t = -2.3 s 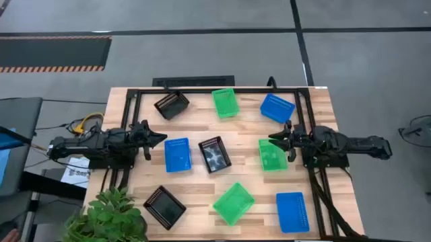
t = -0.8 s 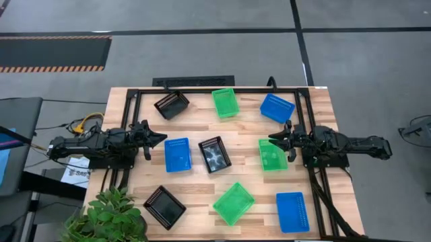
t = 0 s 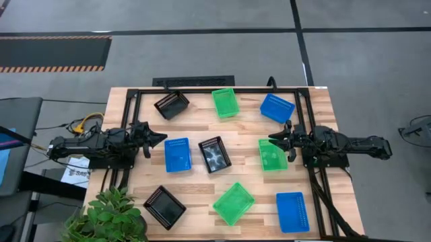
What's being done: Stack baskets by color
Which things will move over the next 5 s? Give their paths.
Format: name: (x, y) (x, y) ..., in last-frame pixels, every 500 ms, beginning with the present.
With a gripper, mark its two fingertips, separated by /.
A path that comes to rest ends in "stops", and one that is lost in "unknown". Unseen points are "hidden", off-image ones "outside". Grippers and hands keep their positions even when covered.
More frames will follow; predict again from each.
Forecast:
robot's left gripper: (167, 136)/(167, 136) (167, 135)/(167, 135) (167, 133)/(167, 133) (164, 126)/(164, 126) (155, 110)/(151, 111) (172, 113)/(175, 116) (160, 107)/(167, 111) (158, 113)/(166, 115) (168, 119)/(175, 124) stops
robot's right gripper: (268, 140)/(268, 136) (268, 140)/(268, 135) (269, 134)/(269, 131) (272, 129)/(271, 127) (291, 110)/(287, 105) (291, 100)/(289, 95) (260, 106)/(266, 102) (238, 108)/(245, 104) (227, 113)/(234, 108) stops

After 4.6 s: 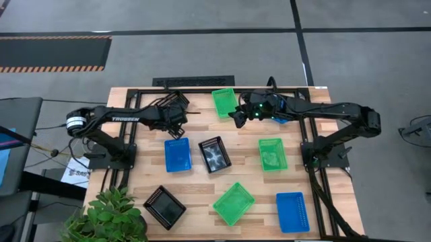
black basket: (172, 106) (172, 106) (172, 106) (172, 106) (172, 106) (172, 106) (173, 102) (174, 101) (172, 104) (174, 108) (182, 113)
robot's left gripper: (167, 120)/(174, 126) (166, 118)/(173, 124) (167, 120)/(173, 126) (170, 118)/(176, 125) (171, 113)/(177, 118) (172, 119)/(178, 125) (184, 117)/(185, 118) (176, 104)/(181, 112) (169, 109)/(173, 116) (191, 116)/(195, 118) (201, 107)/(204, 108)

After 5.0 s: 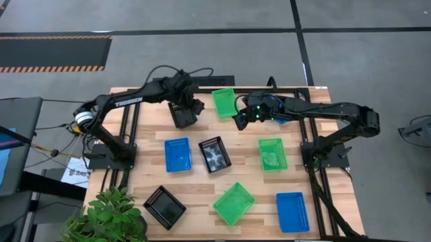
black basket: (215, 155) (215, 155) (215, 155) (215, 155) (215, 155) (215, 155) (216, 154) (221, 156) (204, 127) (192, 108) (189, 104)
robot's left gripper: (201, 107)/(204, 108) (180, 120)/(181, 120) (161, 110)/(161, 110) (166, 111)/(166, 111) (178, 109)/(178, 109) (177, 106)/(177, 106) (175, 105)/(177, 105) (172, 107)/(178, 107) (168, 103)/(173, 103) (158, 95)/(163, 95) (158, 96)/(163, 96)
robot's right gripper: (232, 116)/(240, 110) (235, 127)/(243, 121) (226, 145)/(233, 138) (226, 144)/(233, 137) (226, 144)/(233, 137) (224, 149)/(231, 142) (220, 148)/(227, 142) (223, 148)/(225, 146) (207, 121)/(207, 121) (199, 98)/(199, 98) (197, 99)/(197, 99)

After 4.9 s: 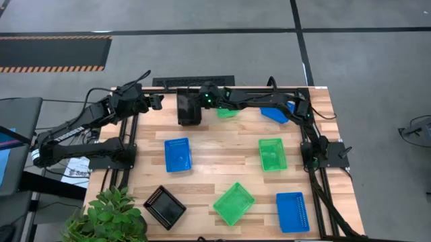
robot's right gripper: (196, 101)/(196, 101) (200, 99)/(200, 99) (195, 99)/(196, 99) (197, 98)/(198, 99) (196, 103)/(197, 103) (196, 105)/(198, 105) (194, 103)/(199, 104) (209, 88)/(216, 86) (265, 110)/(275, 106) (288, 175)/(297, 168) (292, 199)/(295, 189)

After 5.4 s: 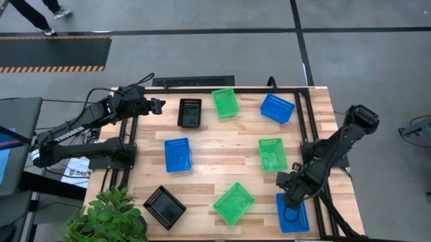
blue basket: (292, 212) (293, 211) (285, 209) (281, 165) (284, 93) (277, 99) (278, 103) (277, 105) stops
robot's right gripper: (289, 195)/(291, 185) (289, 195)/(289, 186) (288, 196)/(288, 195) (283, 144)/(283, 144) (297, 101)/(297, 101) (289, 106)/(289, 106) (290, 110)/(290, 110) (288, 112)/(289, 113) (285, 105)/(290, 109) (276, 120)/(283, 120) (277, 149)/(286, 146)

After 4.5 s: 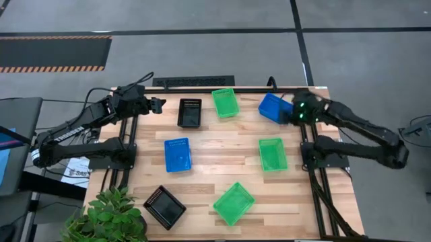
green basket: (273, 155) (273, 155) (273, 155) (267, 146) (254, 125) (237, 106) (225, 95) (225, 95) (226, 98) stops
robot's right gripper: (276, 120)/(283, 120) (277, 149)/(286, 146) (279, 151)/(288, 148) (282, 151)/(283, 150) (265, 131)/(265, 131) (242, 91)/(242, 91) (234, 88)/(234, 88) (231, 89)/(231, 89) (232, 93)/(233, 93) stops

